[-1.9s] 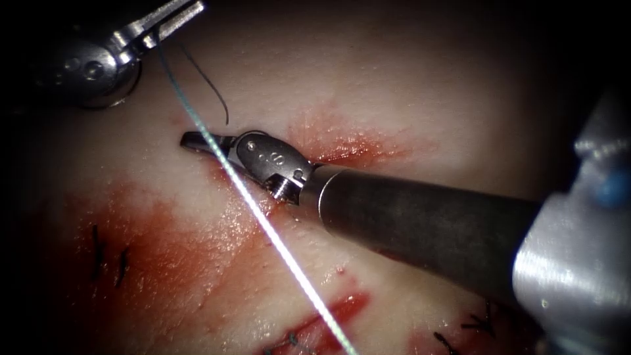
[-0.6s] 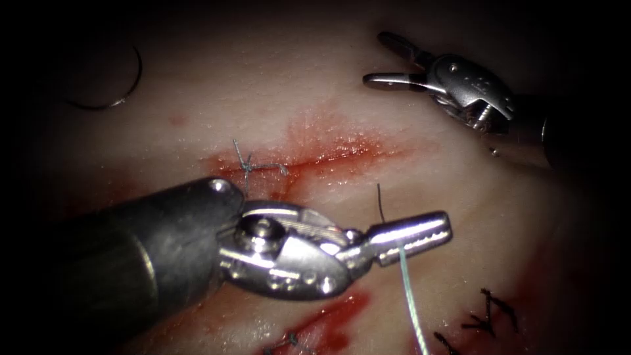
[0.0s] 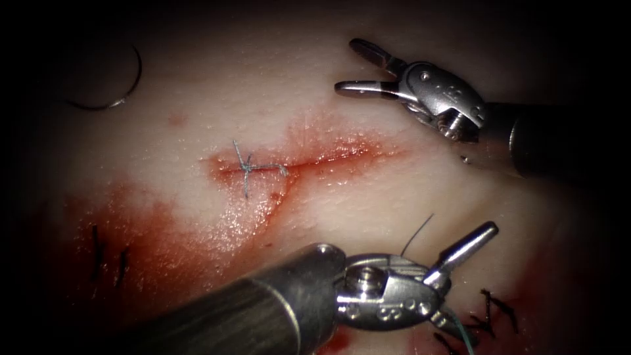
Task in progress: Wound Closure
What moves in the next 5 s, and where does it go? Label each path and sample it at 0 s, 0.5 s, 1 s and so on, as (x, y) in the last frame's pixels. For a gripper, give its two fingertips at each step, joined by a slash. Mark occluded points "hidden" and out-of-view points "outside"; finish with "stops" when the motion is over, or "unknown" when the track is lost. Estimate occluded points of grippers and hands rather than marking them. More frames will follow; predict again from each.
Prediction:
long green suture thread: (457, 320) (486, 266) (498, 241) (497, 234) (496, 230) stops
short green suture tail: (277, 169) (277, 169) (277, 169) (277, 169) (277, 169) (277, 169) (275, 169) (257, 166) (245, 177) (239, 183) (237, 186)
left gripper: (495, 227)/(474, 342) (370, 232)/(357, 333) (279, 173)/(291, 246) (281, 145)/(297, 183) (295, 151)/(304, 180) (287, 145)/(296, 182) (283, 153)/(287, 167) (261, 153)/(265, 161) (248, 168)/(252, 177) (241, 177)/(244, 185) (237, 181)/(241, 188)
right gripper: (351, 42)/(335, 88) (347, 45)/(332, 89) (338, 56)/(323, 99) (331, 66)/(318, 109) (329, 69)/(316, 113) (326, 72)/(313, 115) (325, 72)/(312, 115) (311, 88)/(306, 133) (273, 130)/(280, 176) (236, 145)/(247, 189) (210, 151)/(224, 194)

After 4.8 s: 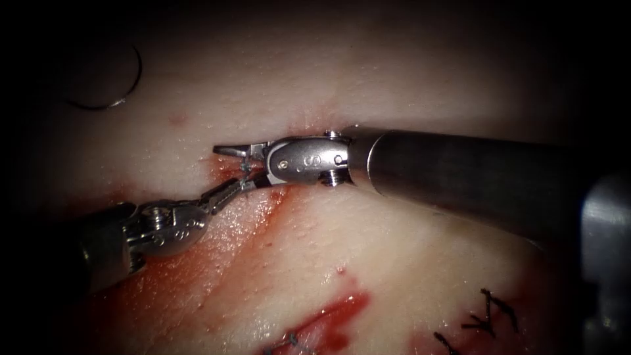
short green suture tail: (237, 185) (238, 187) (239, 189) (242, 194) (204, 196) (156, 198) (108, 199) (106, 197) (103, 196) stops
left gripper: (237, 180)/(241, 187) (238, 182)/(242, 190) (240, 184)/(244, 192) (244, 190)/(248, 198) (205, 193)/(209, 201) (156, 196)/(159, 202) (107, 198)/(109, 204) (104, 162)/(112, 178) (102, 126)/(115, 151) (100, 98)/(117, 129) (101, 98)/(113, 122)
right gripper: (214, 149)/(227, 191) (203, 154)/(219, 197) (192, 159)/(211, 203) (189, 172)/(193, 186) (200, 160)/(202, 180) (216, 141)/(218, 177) (231, 122)/(234, 175) (229, 124)/(232, 177) (227, 126)/(230, 179) stops

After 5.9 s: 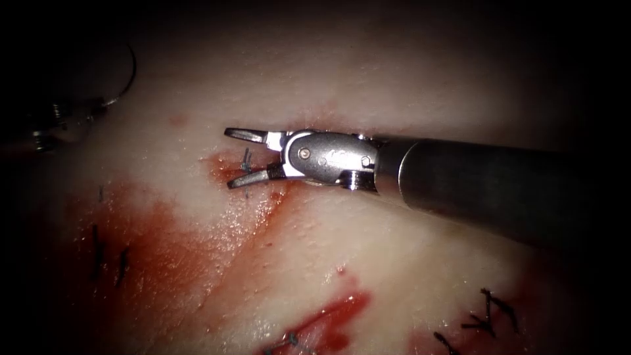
curved suture needle: (108, 86) (177, 107) (238, 118) (266, 121) (275, 121) (280, 119) (279, 115) (284, 119) (272, 121) (257, 121) (243, 120)
long green suture thread: (496, 227) (496, 227) (272, 209) (111, 200) (101, 198) (100, 197) (98, 194) (92, 185) (80, 167) (79, 159) (81, 154)
left gripper: (103, 100)/(106, 108) (169, 122)/(173, 135) (229, 136)/(234, 149) (256, 141)/(261, 152) (262, 139)/(267, 150) (268, 138)/(272, 149) (265, 136)/(269, 145) (268, 138)/(271, 146) (280, 130)/(302, 173) (279, 120)/(298, 158) (273, 112)/(283, 131)
right gripper: (225, 132)/(228, 185) (276, 115)/(270, 159) (310, 98)/(297, 130) (323, 89)/(308, 111) (324, 91)/(313, 111) (322, 106)/(316, 119) (321, 96)/(317, 114) (314, 94)/(311, 103) (299, 100)/(296, 107) (295, 95)/(284, 113) (293, 87)/(273, 118)

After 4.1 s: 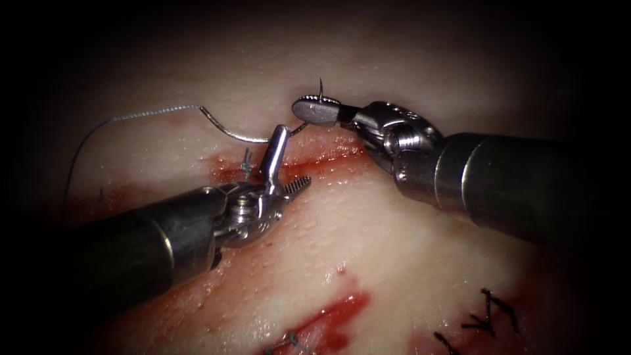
curved suture needle: (269, 121) (254, 120) (240, 119) (240, 123) (283, 172) (285, 175) (288, 179) (285, 180) (280, 176) (286, 164) (292, 149)
long green suture thread: (77, 163) (79, 158) (82, 153) (104, 158) (163, 153) (167, 153) (171, 153) (173, 154) (171, 154) (171, 153) (169, 161)
left gripper: (283, 127)/(310, 179) (278, 119)/(295, 152) (272, 110)/(280, 125) (264, 128)/(268, 140) (306, 185)/(305, 197) (309, 191)/(308, 203) (313, 196)/(312, 208) (311, 199)/(310, 211) (291, 184)/(296, 234) (280, 187)/(285, 225) (278, 194)/(282, 205)
right gripper: (296, 102)/(293, 108) (294, 94)/(282, 114) (293, 86)/(271, 119) (302, 90)/(296, 132) (310, 93)/(317, 129) (288, 109)/(297, 139) (267, 125)/(277, 148) (255, 141)/(261, 154) (252, 139)/(254, 149) (264, 121)/(264, 132) (274, 105)/(272, 118)

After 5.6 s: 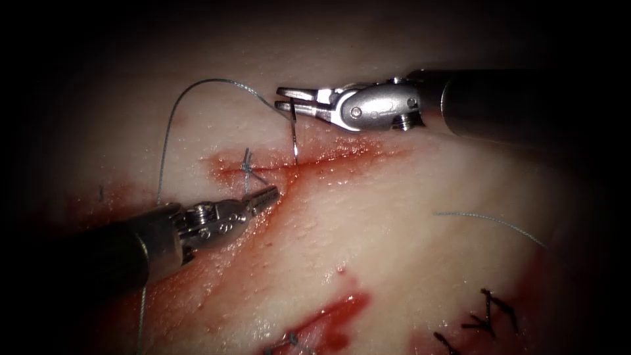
curved suture needle: (294, 130) (290, 128) (282, 136) (278, 143) (277, 147) (277, 150) (278, 152) (278, 153) (274, 154) (269, 155) (262, 157)
long green suture thread: (166, 177) (172, 187) (173, 200) (169, 204) (166, 204) (160, 204) (147, 205) (135, 206) (132, 205) (128, 204) (122, 203)
left gripper: (275, 188)/(279, 196) (285, 189)/(287, 196) (285, 194)/(286, 201) (283, 198)/(284, 205) (281, 200)/(282, 207) stops
right gripper: (278, 91)/(275, 105) (274, 89)/(271, 101) (264, 98)/(262, 111) (260, 107)/(258, 119) (260, 111)/(258, 124) (260, 116)/(259, 128) (261, 118)/(260, 130) (261, 120)/(259, 132) (255, 121)/(253, 133) (249, 122)/(247, 133) (242, 122)/(240, 134)

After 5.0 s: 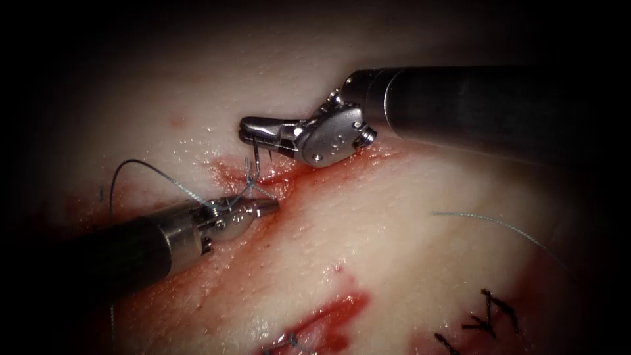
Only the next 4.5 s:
curved suture needle: (262, 157) (266, 154) (273, 151) (269, 157) (264, 167) (271, 157) (275, 146) (275, 143) stops
long green suture thread: (122, 203) (125, 201) (130, 198) (129, 202) (130, 208) (138, 195) (141, 185) (147, 173) (149, 158) (157, 155)
right gripper: (242, 122)/(240, 134) (246, 119)/(244, 131) (253, 116)/(251, 128) (251, 122)/(250, 133) (249, 133)/(248, 145) (257, 126)/(254, 138) (259, 117)/(256, 130) (259, 112)/(256, 125) (257, 109)/(254, 120) (260, 117)/(257, 127)

